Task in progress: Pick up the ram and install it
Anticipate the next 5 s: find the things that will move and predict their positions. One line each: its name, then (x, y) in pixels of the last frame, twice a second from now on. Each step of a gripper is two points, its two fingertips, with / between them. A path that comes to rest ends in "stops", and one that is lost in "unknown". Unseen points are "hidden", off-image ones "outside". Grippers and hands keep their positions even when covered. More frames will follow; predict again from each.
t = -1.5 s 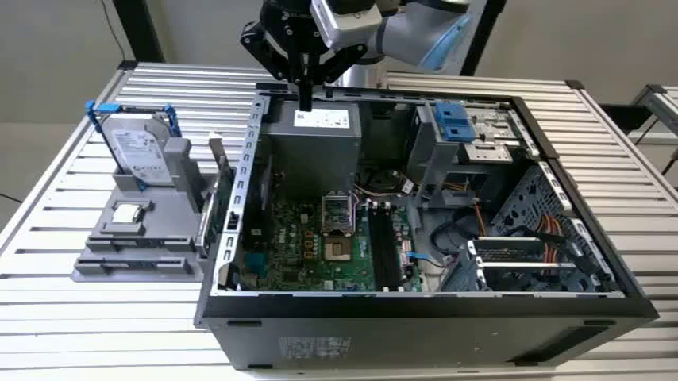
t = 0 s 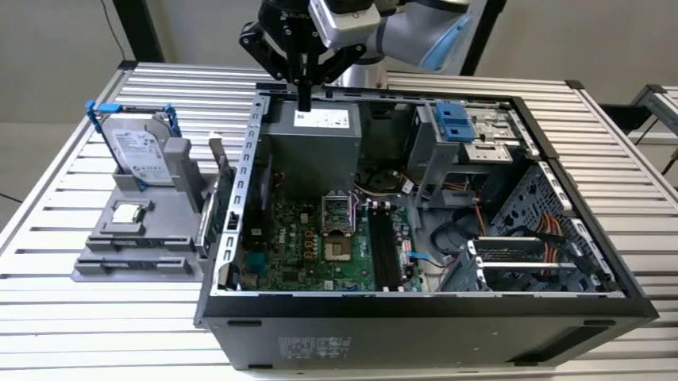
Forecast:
gripper: (306, 107)/(306, 107) (304, 107)/(304, 107) (302, 107)/(302, 107) (297, 107)/(297, 107) (292, 107)/(292, 107) (288, 106)/(288, 106) (282, 106)/(282, 106) (277, 106)/(277, 106) (270, 106)/(270, 106) (264, 106)/(264, 106) (258, 106)/(258, 106)

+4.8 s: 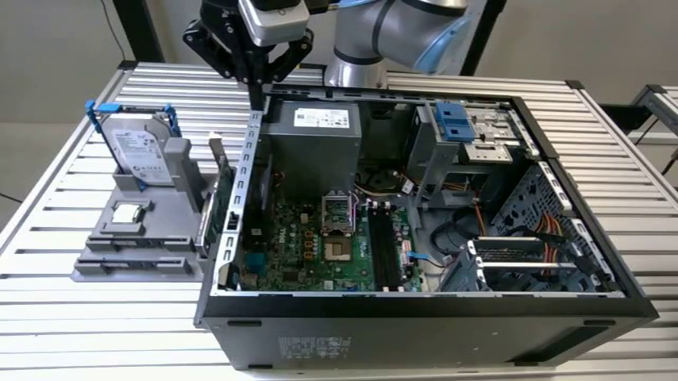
gripper: (261, 106)/(261, 106) (255, 105)/(255, 105) (250, 105)/(250, 105) (245, 105)/(245, 105) (242, 105)/(242, 105) (239, 105)/(239, 105) (234, 105)/(234, 105) (228, 105)/(228, 105) (222, 105)/(222, 105) (219, 105)/(219, 105) (214, 105)/(214, 105)

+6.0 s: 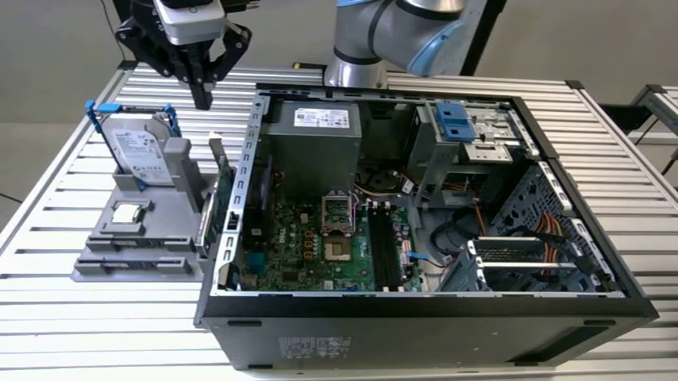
gripper: (206, 105)/(206, 105) (204, 105)/(204, 105) (202, 105)/(202, 105) (198, 105)/(198, 105) (193, 104)/(193, 104) (185, 104)/(185, 104) (178, 104)/(178, 104) (170, 104)/(170, 104) (164, 104)/(164, 104) (158, 103)/(158, 103) (152, 103)/(152, 103)

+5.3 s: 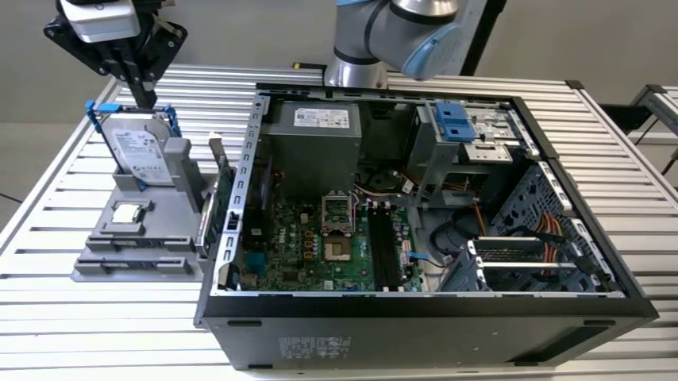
gripper: (149, 103)/(149, 103) (144, 103)/(144, 103) (138, 103)/(138, 103) (133, 103)/(133, 103) (128, 103)/(128, 103) (123, 103)/(123, 103) (119, 103)/(119, 103) (115, 103)/(115, 103) stops

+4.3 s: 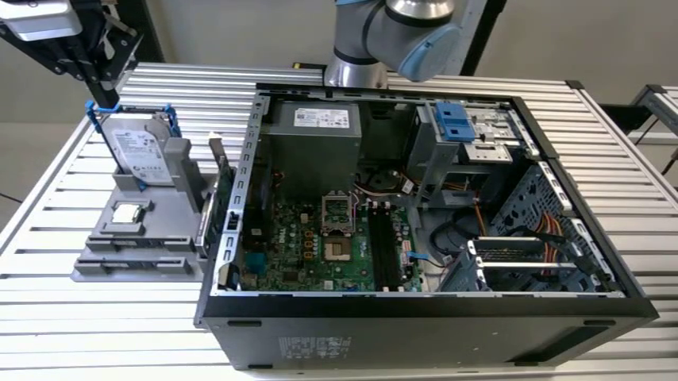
gripper: (111, 103)/(111, 103) (110, 103)/(110, 103) (109, 105)/(109, 105) (107, 108)/(107, 108) (105, 111)/(105, 111) (103, 114)/(103, 114) (101, 118)/(101, 118) (98, 122)/(98, 122) (95, 127)/(95, 127) (92, 132)/(92, 132) (89, 137)/(89, 137)

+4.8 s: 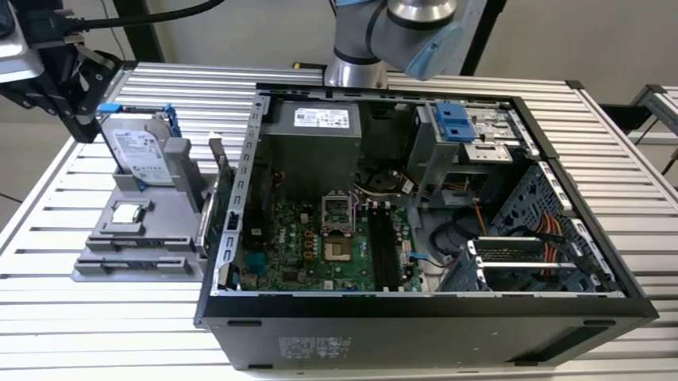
gripper: (90, 135)/(90, 135) (87, 140)/(87, 140) (84, 145)/(84, 145) (81, 150)/(81, 150) (79, 153)/(79, 153) (77, 156)/(77, 156) (75, 159)/(75, 159) stops

